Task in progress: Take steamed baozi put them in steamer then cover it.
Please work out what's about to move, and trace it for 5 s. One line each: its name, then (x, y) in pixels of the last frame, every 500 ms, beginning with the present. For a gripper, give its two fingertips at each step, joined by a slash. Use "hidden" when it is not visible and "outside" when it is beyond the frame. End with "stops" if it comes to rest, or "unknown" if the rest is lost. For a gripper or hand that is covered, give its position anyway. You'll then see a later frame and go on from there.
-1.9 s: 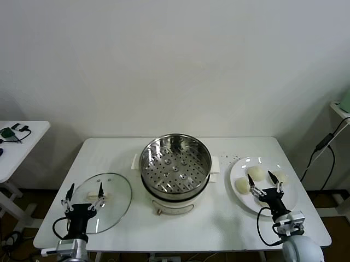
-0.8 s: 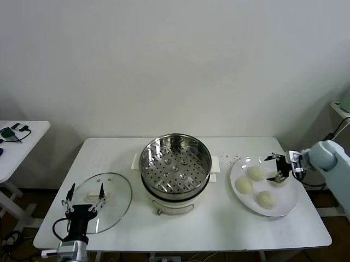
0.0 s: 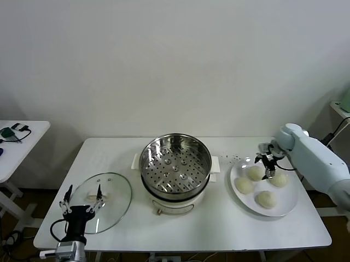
white baozi: (256, 174) (255, 174) (253, 160) (241, 138) (205, 125) (181, 140) (173, 154) stops
robot's left gripper: (72, 185)/(99, 184) (71, 185)/(99, 184) (70, 186)/(97, 185) (69, 188)/(97, 187) (70, 191)/(97, 190) (70, 193)/(97, 191) (69, 194)/(97, 192) (68, 196)/(96, 194) (72, 194)/(99, 193) (72, 195)/(99, 194) (71, 197)/(99, 196)
robot's right gripper: (256, 165)/(262, 182) (255, 169)/(261, 183) (254, 159)/(260, 172) (231, 125)/(243, 136) (186, 126)/(202, 131) (167, 146)/(184, 146) (166, 155)/(183, 155) (165, 147)/(185, 147) (195, 121)/(213, 132) (242, 145)/(248, 164) (251, 174)/(254, 193)

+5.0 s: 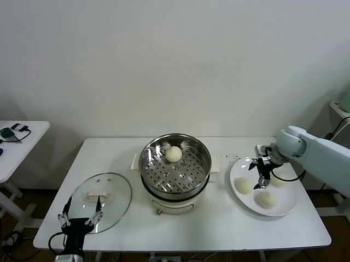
white baozi: (244, 186) (244, 186) (244, 185) (243, 169) (227, 140) (186, 137) (167, 158) (158, 169) stops
robot's right gripper: (251, 174)/(254, 193) (245, 178)/(248, 195) (245, 180)/(247, 194) (245, 166)/(248, 179) (222, 130)/(224, 143) (177, 136)/(180, 150) (162, 157)/(165, 171) (159, 163)/(163, 180) (169, 152)/(175, 171) (215, 147)/(221, 167) (251, 170)/(258, 190)

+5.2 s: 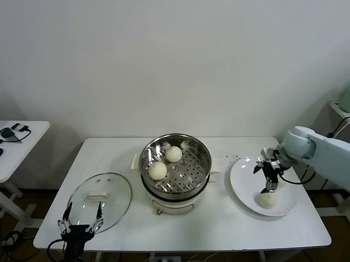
white baozi: (267, 199) (267, 199) (267, 199) (264, 188) (244, 146) (205, 140) (182, 168) (181, 174) (180, 179) (179, 182) (179, 182)
robot's right gripper: (258, 178)/(264, 197) (265, 189)/(272, 209) (267, 192)/(272, 208) (261, 179)/(268, 192) (234, 139)/(248, 147) (193, 143)/(209, 146) (174, 171)/(191, 170) (169, 183)/(190, 181) (169, 167)/(192, 168) (206, 131)/(222, 146) (260, 145)/(268, 163)

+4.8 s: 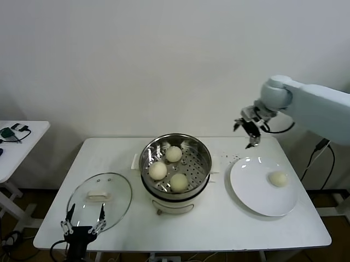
white baozi: (278, 179) (278, 179) (278, 179) (279, 179) (278, 177) (256, 151) (214, 129) (198, 148) (192, 162) (191, 166) (191, 167)
robot's left gripper: (75, 203)/(103, 203) (75, 203)/(103, 203) (75, 205)/(102, 205) (74, 207)/(102, 207) (73, 207)/(101, 207) (79, 207)/(106, 207) (88, 207)/(115, 208) (89, 204)/(117, 207) stops
robot's right gripper: (243, 135)/(253, 153) (274, 158)/(280, 176) (280, 167)/(286, 185) (278, 173)/(284, 190) (278, 173)/(283, 187) (255, 146)/(258, 158) (214, 126)/(215, 139) (197, 144)/(199, 158) (193, 158)/(195, 172) (192, 158)/(194, 177) (193, 144)/(194, 164)

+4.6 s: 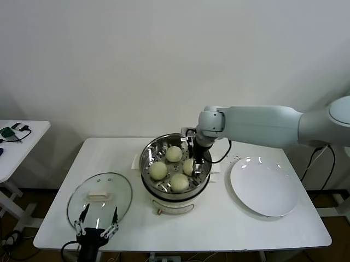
glass lid with white handle: (100, 203) (100, 203) (100, 203) (100, 203) (100, 203) (100, 203) (100, 203) (100, 202) (99, 201) (93, 199) (84, 182)
robot's left gripper: (89, 203)/(116, 206) (89, 204)/(116, 207) (86, 201)/(114, 204) (83, 197)/(111, 200) (84, 189)/(105, 201) (96, 187)/(102, 202) (98, 183)/(100, 197) (97, 175)/(98, 188) (98, 178)/(99, 184) (94, 177)/(95, 179) (81, 161)/(81, 163)
robot's right gripper: (192, 157)/(194, 176) (193, 140)/(194, 159) (196, 124)/(192, 144) (207, 119)/(195, 136) (232, 136)/(215, 146) (256, 154)/(238, 160) (264, 161)/(246, 167) (266, 166)/(248, 171) (265, 169)/(247, 175) stops

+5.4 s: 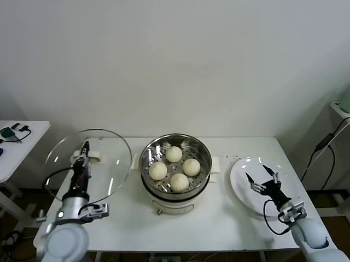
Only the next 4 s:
glass lid with white handle: (88, 167) (126, 159) (164, 157) (175, 161) stops
robot's left gripper: (86, 142)/(87, 143) (123, 134)/(123, 135) (160, 132)/(160, 134) (174, 137)/(174, 139) (174, 139)/(174, 141) (175, 140)/(175, 142) (175, 140)/(175, 142) (170, 137)/(172, 149) (155, 140)/(161, 157)
robot's right gripper: (263, 168)/(246, 176) (264, 169)/(246, 177) (268, 170)/(251, 178) (270, 170)/(253, 178) (270, 170)/(252, 177) (270, 170)/(253, 178) (271, 171)/(253, 179) (271, 171)/(254, 179) (273, 170)/(256, 178)

